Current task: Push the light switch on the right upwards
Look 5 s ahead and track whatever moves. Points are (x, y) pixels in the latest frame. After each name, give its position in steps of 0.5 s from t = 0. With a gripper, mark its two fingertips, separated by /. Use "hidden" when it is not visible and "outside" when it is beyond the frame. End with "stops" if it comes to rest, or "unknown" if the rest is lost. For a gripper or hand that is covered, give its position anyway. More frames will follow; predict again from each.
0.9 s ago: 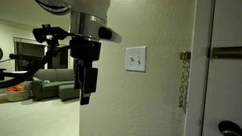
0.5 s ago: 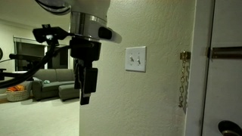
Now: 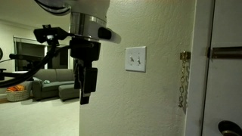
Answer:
black two-finger gripper: (77, 88)/(85, 103) (85, 87)/(95, 97) (102, 85)/(115, 91) (111, 81)/(125, 85) (114, 77)/(129, 81) (120, 72)/(134, 74) (129, 67)/(138, 68) (131, 64)/(138, 65) (134, 62)/(138, 62) (135, 60)/(138, 60) (133, 60)/(138, 60)

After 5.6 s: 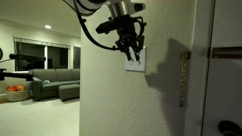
black two-finger gripper: (130, 60)/(138, 60) (126, 63)/(139, 64) (128, 62)/(140, 63) (134, 62)/(139, 62) (136, 62)/(138, 62) (136, 62)/(138, 62) (136, 60)/(138, 60) (136, 59)/(138, 59) (136, 59)/(138, 59) (131, 52)/(139, 51) (121, 54)/(138, 55)

